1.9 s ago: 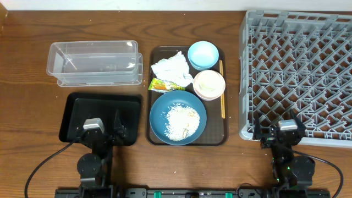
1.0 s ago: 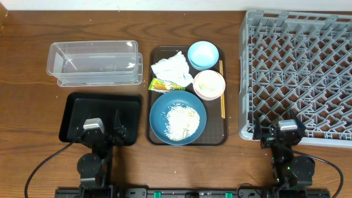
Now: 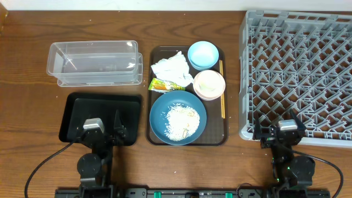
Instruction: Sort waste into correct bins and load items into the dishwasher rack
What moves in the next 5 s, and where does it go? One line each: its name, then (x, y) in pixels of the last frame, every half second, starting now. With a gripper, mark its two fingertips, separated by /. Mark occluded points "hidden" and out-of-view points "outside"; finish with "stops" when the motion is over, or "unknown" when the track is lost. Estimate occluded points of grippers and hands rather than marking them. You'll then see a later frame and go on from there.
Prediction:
robot's left gripper: (92, 114)/(119, 111) (92, 114)/(119, 111) (95, 111)/(121, 109) (106, 102)/(130, 110) (126, 82)/(147, 86) (159, 98)/(183, 103) (189, 102)/(212, 114) (193, 116)/(215, 126) (197, 123)/(212, 129) (198, 125)/(209, 129) (200, 125)/(207, 127)

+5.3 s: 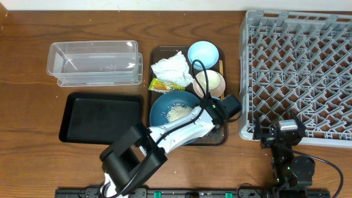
dark blue plate: (178, 118) (176, 118) (177, 116) (156, 99) (142, 98) (131, 98) (125, 100) (115, 103) (103, 104) (112, 111) (150, 117)
pile of white rice: (182, 122) (180, 122) (182, 120) (151, 103) (137, 105) (126, 108) (119, 114) (117, 122) stops
robot's left gripper: (200, 126)/(206, 128) (201, 127)/(201, 127) (203, 122)/(203, 123) (182, 96)/(183, 96) (160, 84)/(160, 84) (144, 80)/(145, 79) (133, 82)/(133, 82) (107, 84)/(106, 84) (85, 89)/(85, 89) (105, 95)/(105, 95) (159, 114)/(159, 114)

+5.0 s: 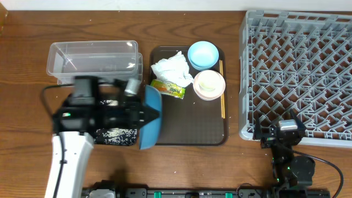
dark blue plate: (150, 117) (170, 119) (178, 117) stops
robot's left gripper: (159, 114)/(159, 114) (191, 123)/(192, 123) (200, 126)/(204, 127) (196, 123)/(205, 126) (119, 95)/(135, 90) (51, 133)/(63, 109) (55, 137)/(66, 111) stops
robot's right gripper: (257, 114)/(289, 110) (257, 114)/(289, 110) (257, 114)/(289, 110) (257, 114)/(289, 110) (257, 114)/(289, 110) (258, 113)/(290, 110) (256, 112)/(292, 103) (245, 105)/(282, 82) (217, 54)/(231, 24) (183, 60)/(198, 38) (182, 68)/(208, 56)

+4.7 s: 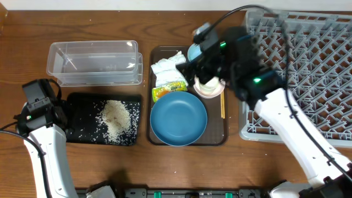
cream cup: (209, 81) (209, 81) (209, 81) (209, 81) (209, 81) (209, 82) (239, 49) (303, 29) (350, 27) (349, 29) (341, 43)
robot's right gripper: (177, 67)/(200, 52) (180, 67)/(206, 57) (186, 70)/(204, 66) (192, 82)/(202, 80) (195, 85)/(202, 83) (198, 86)/(198, 86) (213, 53)/(213, 53) (315, 19)/(315, 19) outside outside (345, 46)/(345, 46)

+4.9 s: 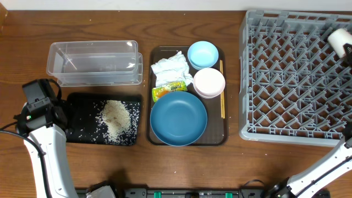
cream cup: (341, 43) (341, 43) (341, 43) (341, 43) (341, 43) (341, 43) (341, 43) (343, 44) (351, 45) (351, 38) (351, 38)
robot's right gripper: (347, 45)/(347, 45) outside outside outside outside outside outside (346, 37)/(351, 45) outside outside outside

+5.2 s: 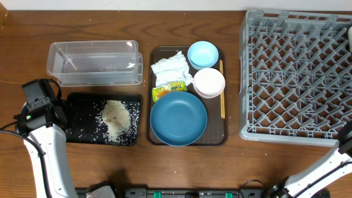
cream cup: (351, 38) (351, 38) (351, 37) (351, 37) (351, 36) (351, 36) (351, 35) (351, 33) (351, 32) hidden (351, 30)
robot's right gripper: outside outside outside outside (346, 29)/outside outside outside outside outside outside (346, 29)/(347, 30)

